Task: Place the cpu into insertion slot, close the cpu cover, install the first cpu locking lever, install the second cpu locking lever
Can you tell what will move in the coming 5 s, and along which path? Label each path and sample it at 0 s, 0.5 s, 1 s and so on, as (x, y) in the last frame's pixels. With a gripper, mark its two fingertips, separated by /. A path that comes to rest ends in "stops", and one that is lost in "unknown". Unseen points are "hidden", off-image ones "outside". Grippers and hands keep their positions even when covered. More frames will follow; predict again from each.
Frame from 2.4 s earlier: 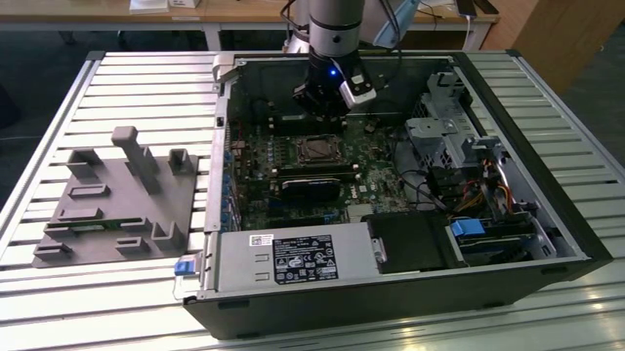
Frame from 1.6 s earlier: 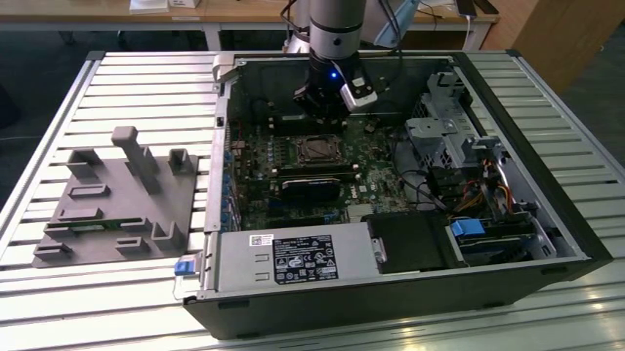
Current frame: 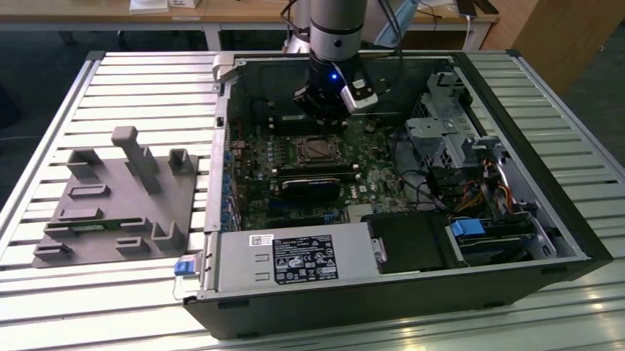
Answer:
gripper: (326, 137)/(325, 137) (326, 138)/(326, 138) (326, 140)/(326, 140) (327, 141)/(326, 141) (327, 141)/(326, 141) (327, 137)/(327, 137) (328, 139)/(327, 139) (329, 144)/(328, 144) stops

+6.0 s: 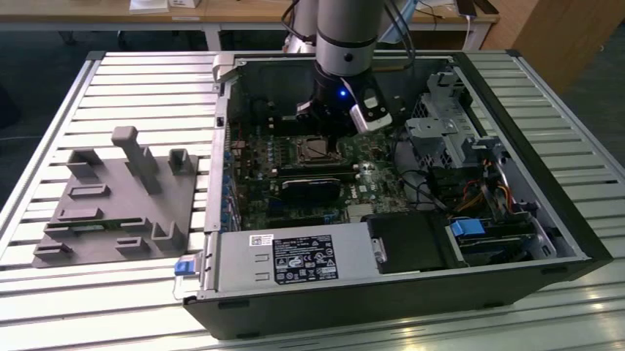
gripper: (330, 154)/(330, 154) (331, 156)/(330, 156) (327, 156)/(327, 156) (327, 157)/(327, 157) (327, 158)/(326, 158) (322, 159)/(322, 159) (318, 160)/(317, 159) (318, 161)/(318, 161) (315, 161)/(315, 161) stops

